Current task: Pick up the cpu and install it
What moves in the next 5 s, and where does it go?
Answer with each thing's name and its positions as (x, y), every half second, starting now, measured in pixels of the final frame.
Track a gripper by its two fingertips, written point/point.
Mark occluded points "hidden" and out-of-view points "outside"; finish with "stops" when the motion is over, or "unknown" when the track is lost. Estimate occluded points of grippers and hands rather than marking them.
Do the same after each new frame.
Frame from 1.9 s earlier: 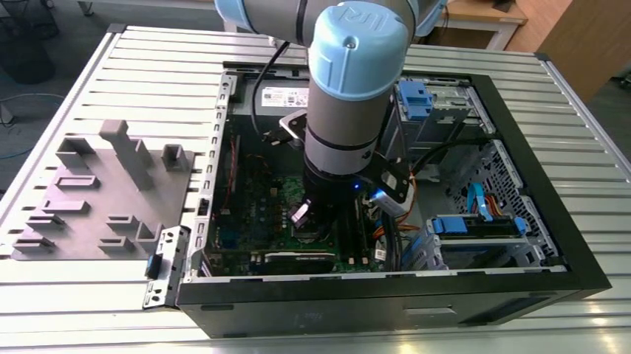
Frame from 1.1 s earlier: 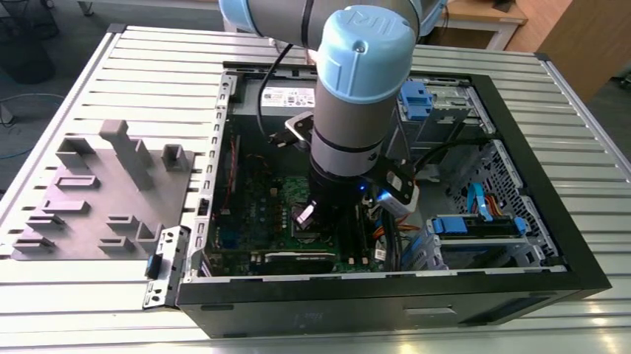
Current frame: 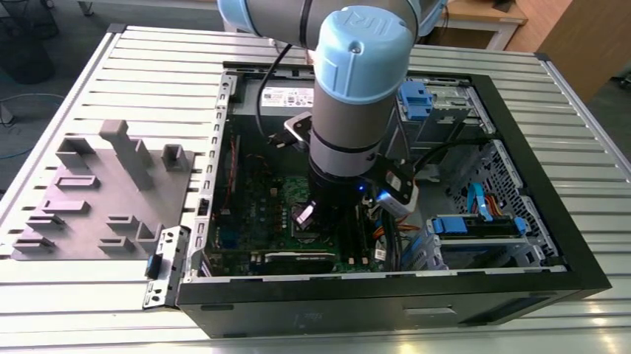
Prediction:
gripper: (333, 235)/(333, 235) (333, 235)/(333, 235) (334, 233)/(333, 234) (334, 232)/(334, 232) (334, 233)/(334, 233) (334, 235)/(334, 235) (334, 235)/(334, 236) (335, 235)/(334, 235) (336, 231)/(335, 232) (337, 227)/(336, 227) (338, 221)/(338, 222)

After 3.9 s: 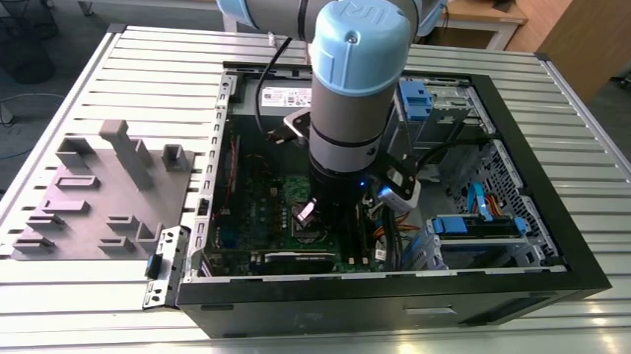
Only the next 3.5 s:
gripper: (335, 232)/(335, 232) (336, 228)/(336, 228) (338, 222)/(337, 222) (338, 221)/(338, 221) (334, 218)/(333, 218) (322, 217)/(322, 217) (315, 217)/(315, 217) (315, 217)/(315, 217)

